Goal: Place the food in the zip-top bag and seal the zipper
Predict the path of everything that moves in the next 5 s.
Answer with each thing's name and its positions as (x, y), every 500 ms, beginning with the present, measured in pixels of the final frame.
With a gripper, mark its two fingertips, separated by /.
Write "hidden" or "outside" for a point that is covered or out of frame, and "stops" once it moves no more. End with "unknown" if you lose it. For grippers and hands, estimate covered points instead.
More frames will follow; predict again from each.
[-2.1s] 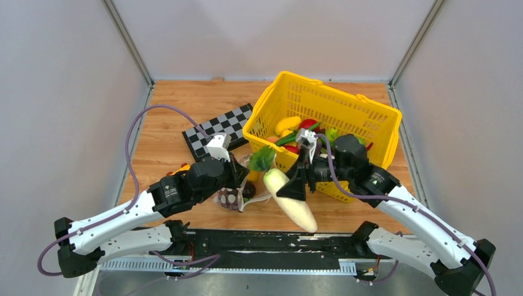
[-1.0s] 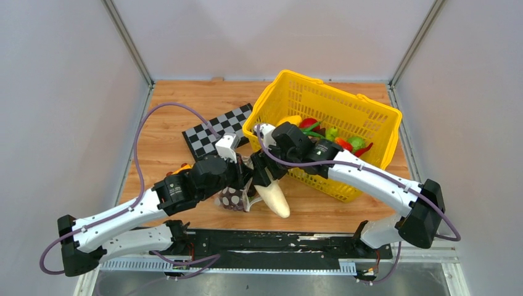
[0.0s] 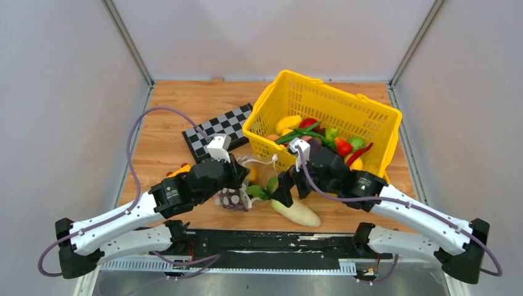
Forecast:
white radish with green leaves: (287, 207) (285, 209) (286, 209) (284, 207) (274, 205) (273, 195) (268, 185) (264, 177) (260, 180) (257, 180) (252, 166)
robot's left gripper: (249, 169)/(249, 169) (250, 170)/(250, 170) (249, 171)/(249, 171) (250, 172)/(250, 172) (254, 176)/(254, 176) (255, 175)/(255, 175) (259, 175)/(259, 175) (259, 173)/(259, 173) (255, 174)/(255, 174) stops
robot's right gripper: (272, 195)/(288, 180) (288, 224)/(305, 208) (286, 225)/(303, 209) (285, 220)/(296, 206) (273, 223)/(286, 209) (270, 205)/(285, 194) (262, 190)/(277, 182) (257, 182)/(271, 177) (250, 192)/(265, 185) (256, 193)/(266, 187) (253, 174)/(267, 170)

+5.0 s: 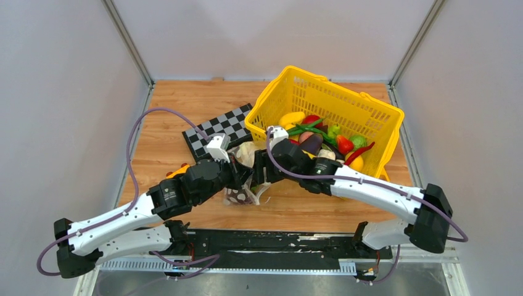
white radish with green leaves: (252, 164) (249, 169) (250, 175) (250, 176) (237, 173) (220, 171) (232, 177) (234, 179) (237, 179) stops
clear zip-top bag with dots: (247, 176) (248, 181) (249, 184) (249, 183) (238, 178) (225, 171) (232, 179) (237, 180) (239, 181) stops
robot's left gripper: (254, 170)/(254, 170) (247, 168)/(247, 168) (242, 167)/(242, 167) (240, 167)/(240, 167) (235, 165)/(235, 165) (217, 156)/(217, 156) (223, 165)/(223, 165) (226, 163)/(226, 163) (229, 164)/(229, 164) stops
robot's right gripper: (251, 173)/(265, 169) (243, 174)/(262, 167) (259, 174)/(276, 166) (268, 186)/(268, 185) (259, 181)/(259, 181) (247, 178)/(247, 178) (249, 175)/(258, 170) (295, 126)/(315, 120) (332, 140)/(352, 141) (334, 145)/(355, 146) (339, 145)/(352, 145)

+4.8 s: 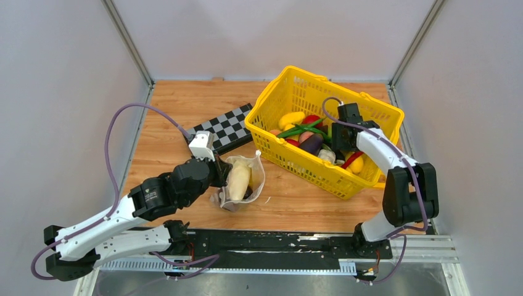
red-orange pear: hidden hidden hidden (296, 141) (270, 166) (260, 175) (256, 177) (255, 186) (255, 186) (250, 181) (246, 176)
robot's right gripper: (338, 149)/(351, 149) (339, 139)/(352, 139) (320, 135)/(330, 134) (294, 153)/(299, 148) (271, 181)/(274, 171) (261, 184)/(266, 175) (260, 184)/(269, 170) (262, 176)/(276, 161) (265, 185)/(273, 181) (258, 177)/(258, 177) (259, 160)/(259, 160)

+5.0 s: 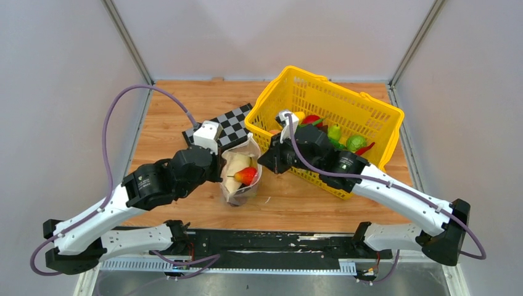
clear zip-top bag with dots: (241, 173) (240, 177) (239, 181) (246, 181) stops
red-orange pear: (246, 176) (244, 184) (243, 193) (251, 192) stops
dark purple eggplant: hidden hidden hidden (311, 145) (311, 145) (309, 143) (308, 144) (308, 142) (318, 143) (323, 137) (332, 142)
robot's left gripper: (226, 160)/(226, 160) (230, 165)/(230, 165) (232, 163)/(232, 163) (238, 164)/(238, 164) (241, 165)/(241, 165) stops
robot's right gripper: (259, 160)/(259, 160) (257, 164)/(257, 163) (269, 153)/(284, 143) (327, 129)/(346, 130) (304, 142)/(321, 143) (297, 144)/(312, 144) (294, 155)/(309, 154) (300, 148)/(315, 145) (313, 143)/(331, 142) (318, 134)/(340, 134) (317, 152)/(339, 152)

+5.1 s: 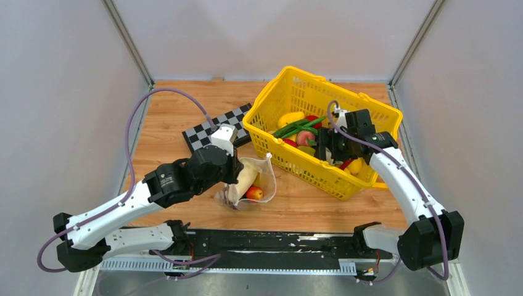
white mushroom: hidden hidden hidden hidden hidden hidden hidden (314, 137) (307, 137) (280, 162) (260, 176)
green cucumber: (287, 130) (287, 130) (287, 130) (287, 130) (287, 130) (286, 130) (286, 127) (279, 118) stops
robot's right gripper: (314, 158)/(335, 156) (313, 160)/(333, 159) (306, 146)/(321, 143) (296, 156)/(309, 153) (296, 158)/(304, 156) (299, 163)/(300, 162) (305, 156)/(305, 155) (323, 137)/(324, 137) (316, 134)/(316, 133) (282, 174)/(282, 173) (266, 176)/(266, 175)

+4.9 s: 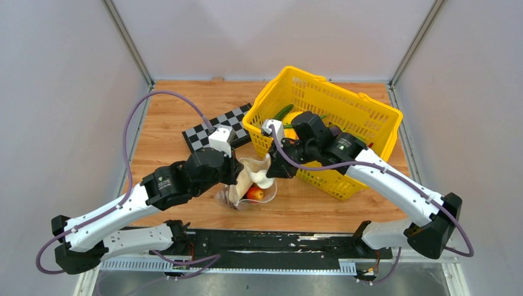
white radish with green leaves: (242, 182) (241, 181) (230, 179) (229, 182) (229, 182) (230, 182) (233, 183) (242, 184) (250, 187) (247, 185) (246, 182)
clear zip-top bag with dots: (248, 182) (248, 182) (237, 178) (236, 181) (236, 181) (238, 181) (241, 181) (250, 184) (258, 187) (255, 184) (253, 182)
red-orange pear: (254, 194) (254, 194) (243, 190) (243, 191) (243, 191) (243, 192) (247, 192) (255, 194) (264, 200) (263, 195) (259, 195)
white mushroom: (261, 176) (253, 180) (244, 174) (244, 177) (244, 177) (245, 178) (249, 178) (258, 181) (268, 187) (263, 183) (261, 183)
red apple: hidden hidden (288, 145) (288, 145) (289, 142) (296, 143) (306, 140) (303, 134) (270, 171) (258, 178) (256, 192)
robot's left gripper: (243, 166)/(243, 166) (241, 165)/(241, 165) (226, 162)/(226, 162) (225, 163)/(225, 163) (225, 162)/(225, 162) (228, 163)/(228, 163) (234, 164)/(234, 164) (244, 167)/(244, 167) stops
robot's right gripper: (267, 175)/(268, 174) (266, 171)/(277, 154) (300, 129)/(318, 123) (285, 130)/(301, 125) (277, 151)/(291, 146) (283, 149)/(295, 145) (298, 137)/(312, 135) (296, 131)/(307, 125) (262, 178)/(269, 164) (248, 180)/(259, 166) (245, 182)/(257, 164)

